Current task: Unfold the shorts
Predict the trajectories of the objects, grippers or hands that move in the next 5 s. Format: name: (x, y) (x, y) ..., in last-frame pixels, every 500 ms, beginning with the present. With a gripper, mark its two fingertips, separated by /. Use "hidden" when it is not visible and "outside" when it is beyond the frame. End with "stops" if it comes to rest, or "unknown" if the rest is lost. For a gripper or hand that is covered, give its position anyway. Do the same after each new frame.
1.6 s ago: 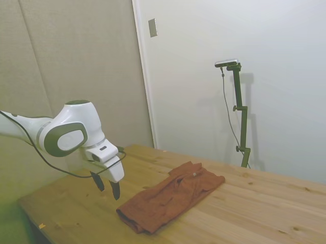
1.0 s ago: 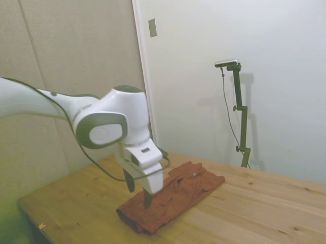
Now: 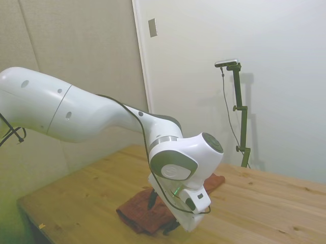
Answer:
rust-orange shorts: (168, 197) (168, 197) (168, 197) (167, 196) (167, 196) (166, 195) (161, 194) (159, 194) stops
gripper: (165, 232)/(151, 211) (159, 231)/(144, 209) (155, 230)/(145, 214) (152, 226)/(148, 220) (150, 217)/(150, 217) (138, 187)/(138, 187) (121, 174)/(121, 174) (112, 174)/(112, 174) (103, 176)/(101, 174) (124, 174)/(116, 167) (179, 186)/(170, 169)

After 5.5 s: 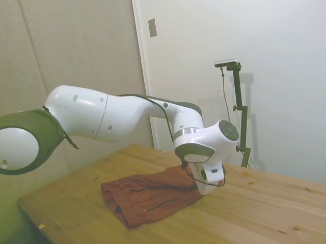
gripper: (191, 189)/(184, 170) (190, 195)/(185, 176) (190, 190)/(184, 172) (190, 188)/(183, 170) (189, 186)/(184, 173) (187, 181)/(185, 177) (173, 165)/(173, 165) (161, 156)/(161, 156) (152, 153)/(152, 153) (147, 157)/(147, 157) (147, 155)/(145, 152)

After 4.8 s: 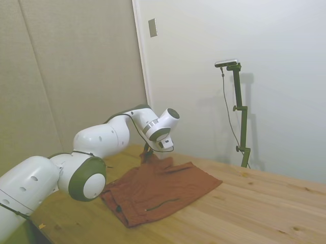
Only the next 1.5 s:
gripper: (146, 155)/(146, 154) (148, 151)/(144, 145) (174, 165)/(165, 158) (169, 161)/(156, 157)

